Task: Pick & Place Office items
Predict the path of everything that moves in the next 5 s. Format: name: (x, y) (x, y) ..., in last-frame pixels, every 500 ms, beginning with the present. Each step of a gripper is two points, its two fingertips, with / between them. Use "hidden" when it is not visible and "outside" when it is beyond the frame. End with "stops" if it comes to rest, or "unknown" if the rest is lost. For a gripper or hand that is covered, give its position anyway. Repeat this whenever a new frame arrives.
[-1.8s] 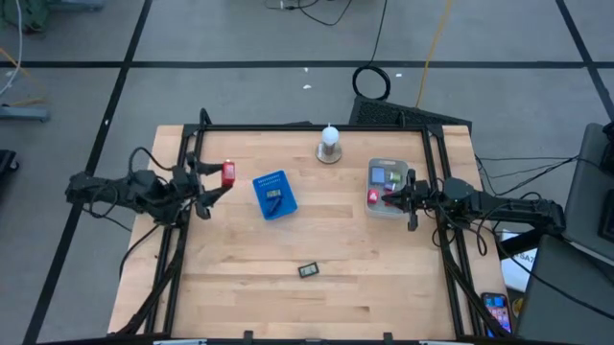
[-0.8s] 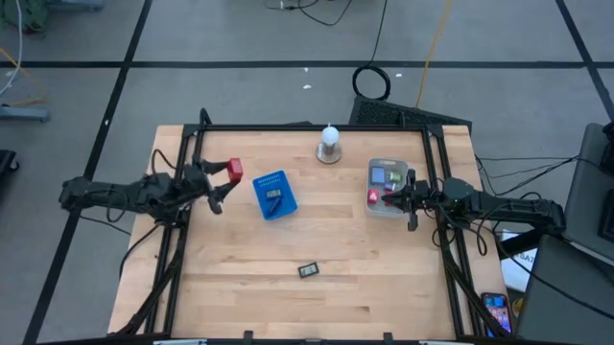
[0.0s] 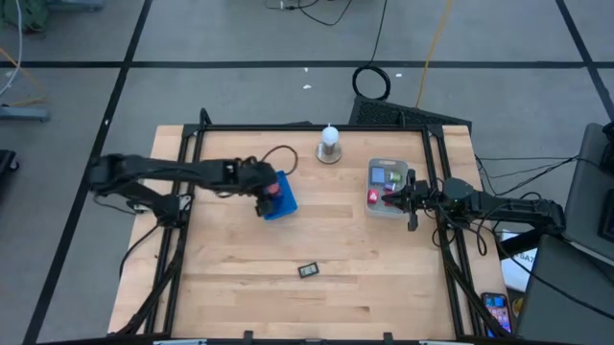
robot's left gripper: (269, 180)/(274, 194) (274, 185)/(279, 198) (274, 179)/(279, 200) (252, 181)/(251, 192) (237, 190)/(237, 190) (244, 198)/(244, 198) (246, 198)/(246, 198) (244, 196)/(244, 196) (243, 193)/(243, 194) (245, 197)/(245, 198) (263, 207)/(263, 207)
robot's right gripper: (383, 197)/(383, 197) (383, 197)/(383, 197) (383, 198)/(383, 198) (383, 197)/(383, 197) (383, 197)/(383, 197) (383, 197)/(383, 197) (383, 197)/(383, 197) (383, 197)/(383, 197) (381, 189)/(381, 189) (370, 190)/(370, 190) (372, 190)/(372, 190)

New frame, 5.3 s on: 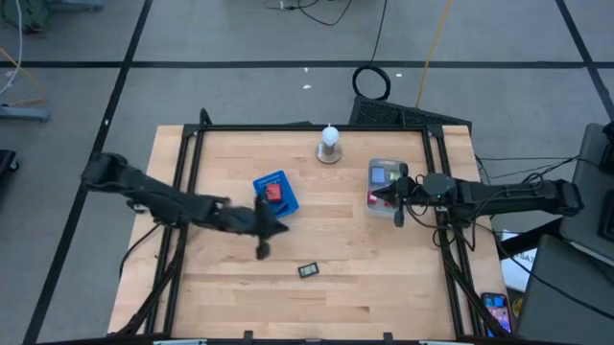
red box: (273, 193) (273, 193) (273, 193) (273, 193) (273, 193) (273, 193) (273, 193) (279, 195) (289, 200) (298, 204) (311, 208)
robot's left gripper: (288, 228)/(288, 229) (306, 248)/(307, 263) (308, 254)/(308, 278) (303, 243)/(300, 266) (276, 189)/(275, 212) (275, 182)/(277, 203) (273, 182)/(273, 202) (274, 183)/(273, 197) (289, 183)/(286, 200) (296, 195)/(294, 215) (315, 198)/(314, 217)
robot's right gripper: (373, 192)/(373, 192) (373, 192)/(373, 192) (373, 192)/(373, 192) (373, 192)/(373, 192) (373, 193)/(373, 193) (374, 196)/(374, 196) (374, 196)/(374, 196) (374, 198)/(374, 197) (372, 204)/(372, 204) (361, 212)/(360, 206) (347, 225)/(352, 208)

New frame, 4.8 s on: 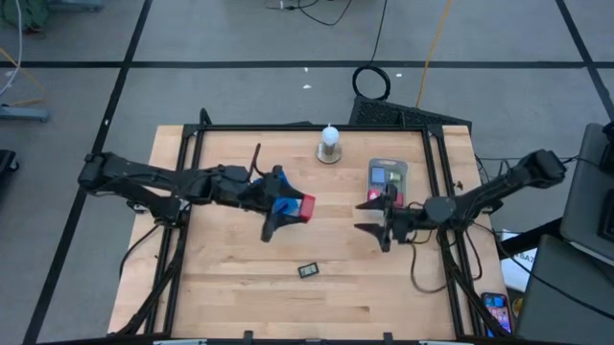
red box: (307, 208) (318, 209) (326, 217) (329, 222) (334, 224) (339, 225) (367, 218) (395, 210) (408, 193) (413, 187) (407, 193)
robot's left gripper: (307, 197)/(305, 216) (319, 199)/(318, 217) (327, 208)/(324, 226) (331, 213)/(328, 230) (331, 212)/(328, 229) (325, 204)/(318, 232) (281, 194)/(279, 206) (249, 189)/(249, 190) (233, 188)/(233, 188) stops
robot's right gripper: (356, 224)/(357, 207) (336, 234)/(345, 222) (327, 228)/(336, 216) (324, 225)/(331, 213) (324, 223)/(329, 214) (333, 229)/(338, 218) (363, 226)/(364, 209) (391, 218)/(388, 201) (408, 191)/(409, 176) (409, 195)/(409, 181) (402, 201)/(403, 187)

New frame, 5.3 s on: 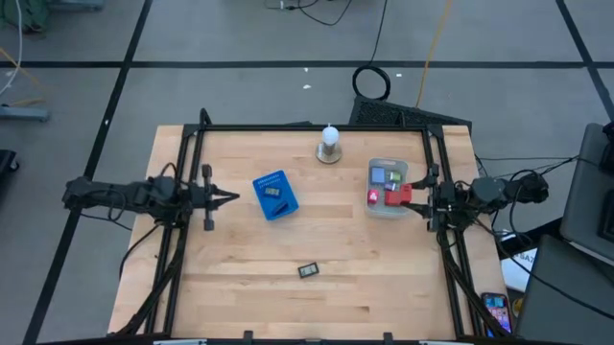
red box: (405, 193) (405, 193) (399, 180) (390, 168) (385, 176) (383, 184) stops
robot's right gripper: (402, 201)/(402, 187) (402, 201)/(402, 187) (398, 189)/(401, 174) (384, 172)/(390, 159) (384, 187)/(389, 177) (384, 191)/(389, 181) (376, 185)/(386, 168) (397, 167)/(398, 162) (393, 180)/(393, 179) (386, 184)/(386, 184) (385, 184)/(385, 184)

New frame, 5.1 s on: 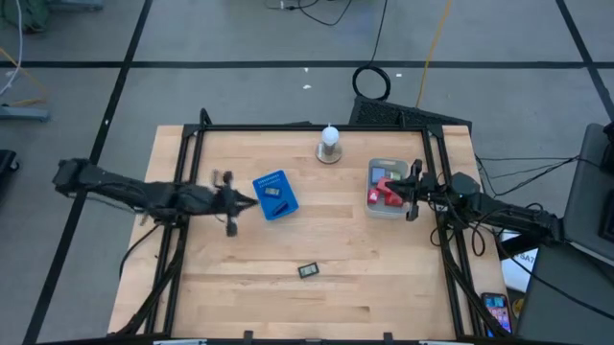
small black labeled eraser: (308, 270) (308, 270) hidden hidden hidden hidden (289, 215) (245, 189) (229, 177) (254, 177) hidden
robot's left gripper: (258, 201)/(258, 202) (301, 246)/(301, 251) (312, 262)/(310, 283) (311, 260)/(311, 281) (312, 257)/(311, 265) (320, 251)/(319, 260) (291, 207)/(291, 218) (238, 180)/(239, 190) (228, 175)/(229, 184) (253, 173)/(257, 180) (275, 184)/(278, 191)

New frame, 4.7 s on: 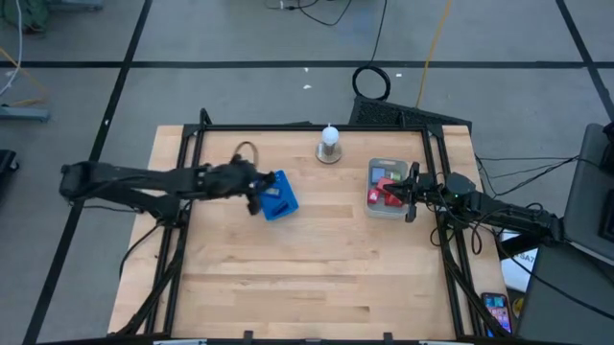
small black labeled eraser: (270, 179) hidden hidden hidden (273, 203) stops
robot's left gripper: (267, 176)/(271, 184) (276, 186)/(279, 193) (275, 185)/(280, 198) (276, 174)/(279, 190) (242, 173)/(242, 174) (239, 187)/(239, 187) (243, 195)/(243, 195) (242, 184)/(242, 186) stops

